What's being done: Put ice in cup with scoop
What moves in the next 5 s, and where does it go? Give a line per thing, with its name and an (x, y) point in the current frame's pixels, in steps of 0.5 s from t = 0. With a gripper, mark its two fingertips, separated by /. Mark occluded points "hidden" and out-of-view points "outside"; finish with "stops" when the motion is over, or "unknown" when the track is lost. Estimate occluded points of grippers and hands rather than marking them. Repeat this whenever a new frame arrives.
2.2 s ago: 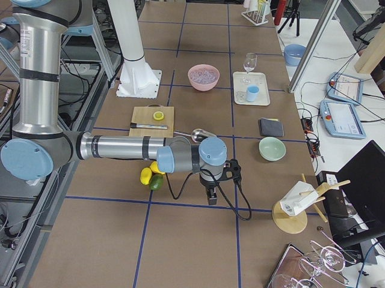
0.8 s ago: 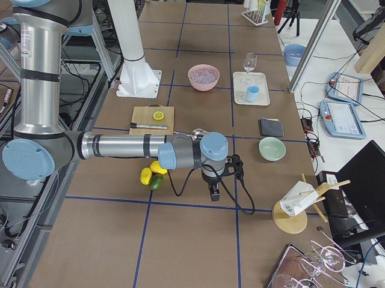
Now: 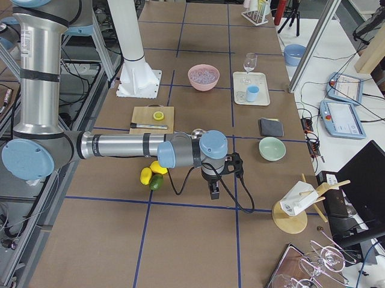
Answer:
robot's left gripper: outside outside/(228, 2) (233, 14)/(224, 18) (225, 35)/(213, 37) (214, 56)/(202, 55) (211, 67)/(198, 66) (208, 71)/(196, 70) stops
robot's right gripper: (210, 174)/(213, 194) (213, 171)/(217, 191) (214, 170)/(218, 189) (214, 168)/(219, 188) (214, 164)/(219, 184) (214, 161)/(220, 180) (214, 150)/(218, 169) (213, 140)/(216, 157) (208, 123)/(208, 138) (194, 117)/(192, 131) (185, 126)/(182, 139)

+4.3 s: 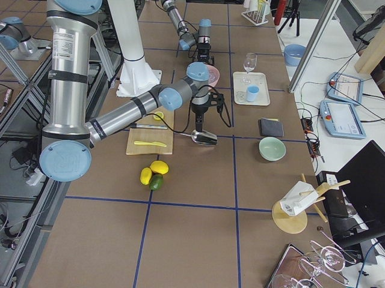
metal scoop: (201, 137) (201, 137) (201, 137) (201, 137) (202, 133) (204, 128) (207, 113) (205, 99) (203, 86) (200, 77) (197, 75)
robot's right gripper: (201, 117)/(199, 131) (187, 121)/(185, 135) (184, 130)/(181, 142) (181, 132)/(179, 143) (179, 136)/(179, 139) (183, 129)/(183, 132) (187, 123)/(189, 126) (189, 118)/(192, 119) (190, 100)/(193, 101) (186, 83)/(189, 84) (183, 77)/(186, 78)

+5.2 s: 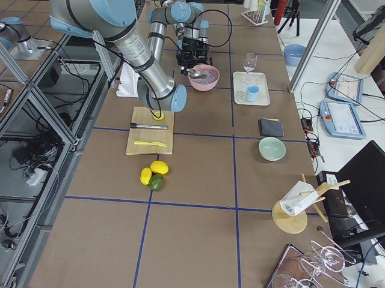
metal scoop: (195, 74) (194, 74) (194, 74) (195, 75) (198, 76) (200, 77) (202, 76) (203, 75) (205, 74) (209, 74) (221, 79)
robot's right gripper: (182, 75)/(185, 76) (183, 74)/(186, 75) (182, 74)/(185, 75) (185, 76)/(188, 76) (188, 80)/(190, 80) (189, 81)/(191, 82) (189, 84)/(192, 85) (190, 85)/(192, 86) (191, 86)/(193, 87) (193, 83)/(195, 85) (203, 83)/(205, 85)

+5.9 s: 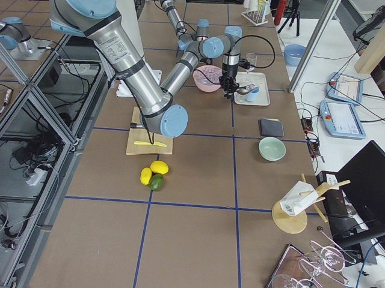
metal scoop: (244, 90) (242, 89) (241, 88) (239, 89) (242, 89) (246, 86) (250, 84) (253, 84) (252, 91) (238, 107) (226, 120)
robot's right gripper: (226, 97)/(228, 98) (224, 95)/(227, 97) (226, 94)/(229, 96) (225, 94)/(228, 96) (229, 93)/(232, 94) (234, 90)/(238, 91) (235, 89)/(238, 90) (238, 84)/(241, 86) (230, 91)/(232, 94) (212, 107)/(212, 110) (198, 124)/(198, 127)

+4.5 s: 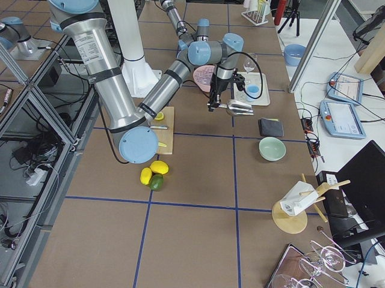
metal scoop: (236, 108) (224, 121) (214, 130) (207, 134) (203, 136) stops
robot's left gripper: (207, 72)/(195, 72) (207, 72)/(195, 72) (207, 72)/(194, 72) (207, 72)/(194, 72) (207, 72)/(194, 72) (207, 72)/(194, 72) (207, 72)/(194, 72) (207, 72)/(194, 72) (209, 69)/(197, 69) (217, 62)/(205, 63) (229, 49)/(217, 51)
robot's right gripper: (210, 108)/(211, 111) (197, 125)/(196, 128) (186, 133)/(185, 136) (181, 134)/(180, 137) (180, 136)/(179, 139) (179, 136)/(179, 139) (179, 136)/(179, 139) (183, 128)/(182, 140) (200, 126)/(200, 139) (211, 143)/(217, 157) (205, 166)/(211, 184)

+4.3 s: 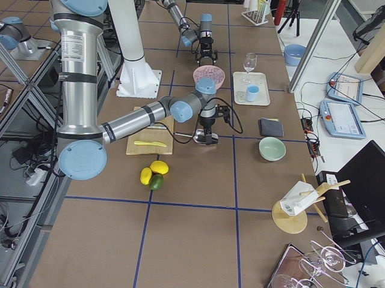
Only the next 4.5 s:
robot's left gripper: (213, 66)/(201, 67) (223, 56)/(211, 57) (236, 40)/(225, 43) (242, 18)/(234, 21) (242, 2)/(236, 6) outside outside stops
robot's right gripper: (208, 133)/(211, 147) (212, 155)/(219, 172) (195, 176)/(200, 196) (189, 183)/(191, 204) (187, 186)/(189, 208) (186, 188)/(187, 210) (189, 184)/(190, 206) (189, 185)/(191, 206) (190, 184)/(192, 205) (191, 181)/(193, 202)

